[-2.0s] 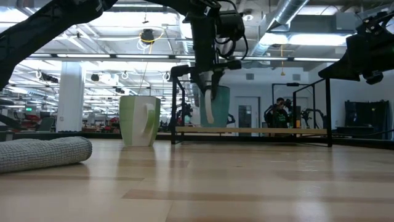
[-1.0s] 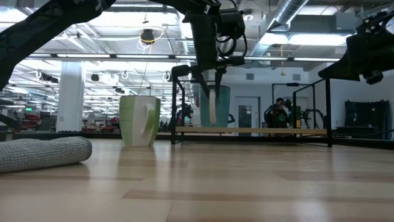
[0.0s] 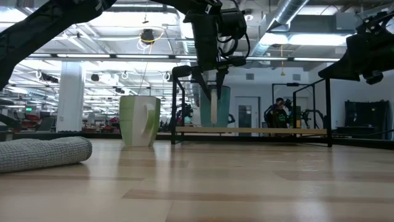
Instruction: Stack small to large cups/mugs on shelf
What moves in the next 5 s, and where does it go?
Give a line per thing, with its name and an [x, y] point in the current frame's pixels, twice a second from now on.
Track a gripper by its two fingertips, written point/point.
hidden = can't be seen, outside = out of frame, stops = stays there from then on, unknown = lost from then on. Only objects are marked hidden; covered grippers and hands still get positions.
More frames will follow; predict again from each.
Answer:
robot's left gripper: [211, 102]/[219, 101] [207, 101]/[232, 94] [210, 39]/outside outside outside outside outside [143, 3]/outside [122, 21]/outside [117, 35]/[112, 17] [116, 39]/[113, 20]

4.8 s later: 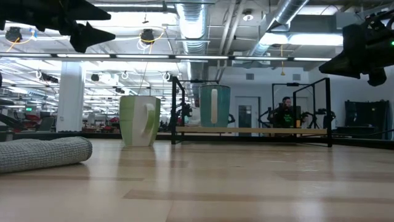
robot's left gripper: [116, 37]/[112, 20] [116, 40]/[113, 18] [116, 41]/[114, 18] [122, 39]/[120, 17] [123, 43]/[124, 20] [124, 57]/[137, 35] [131, 59]/[158, 36] [131, 88]/[162, 67] [137, 93]/[169, 75] [112, 102]/[151, 92] [135, 111]/[171, 103]

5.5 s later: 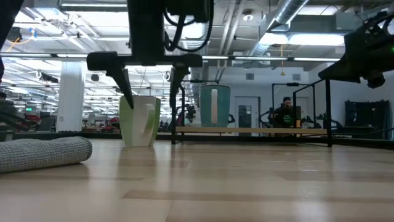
robot's left gripper: [133, 109]/[169, 107] [118, 106]/[153, 108] [110, 106]/[145, 111] [96, 101]/[130, 112] [103, 104]/[136, 114] [105, 103]/[137, 114] [105, 103]/[136, 114] [109, 105]/[134, 113] [113, 109]/[136, 115] [117, 121]/[140, 126] [112, 115]/[135, 121]

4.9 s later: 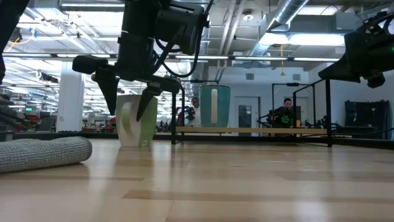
green and white mug: [137, 120] [136, 120] [138, 120] [143, 120] [150, 121] [163, 121] [173, 120] [195, 110] [214, 88] [234, 66] [247, 53]
robot's left gripper: [112, 115]/[135, 121] [117, 116]/[131, 120] [122, 118]/[129, 120] [129, 119]/[135, 121] [139, 123]/[146, 124] [158, 124]/[162, 124] [171, 123]/[175, 123] [208, 114]/[212, 112] [257, 71]/[260, 69] [248, 54]/[251, 52] [244, 59]/[247, 57]

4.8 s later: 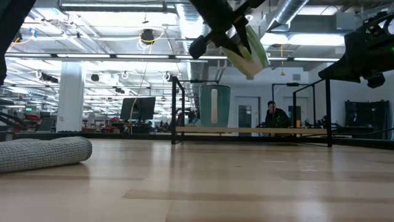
green and white mug: [246, 53] [248, 54] [253, 61] [259, 75] [256, 80] [251, 84] [250, 96] [244, 99] [244, 104] stops
robot's left gripper: [246, 56]/[249, 54] [244, 61]/[247, 59] [266, 67]/[269, 66] [264, 80]/[267, 78] [255, 83]/[257, 82] [247, 88]/[250, 87] [248, 99]/[251, 98] [242, 102]/[245, 101] [241, 106]/[244, 106] [240, 107]/[243, 107] [243, 106]/[247, 105]

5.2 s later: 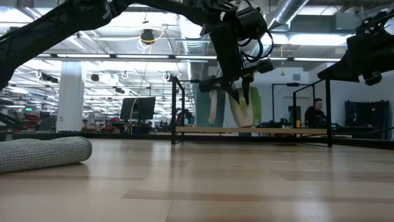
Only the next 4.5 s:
robot's left gripper: [243, 106]/[247, 105] [243, 106]/[248, 104] [245, 105]/[255, 102] [243, 104]/[253, 101] [248, 102]/[258, 98] [249, 103]/[260, 99] [247, 109]/[267, 101] [246, 87]/[277, 65] outside outside

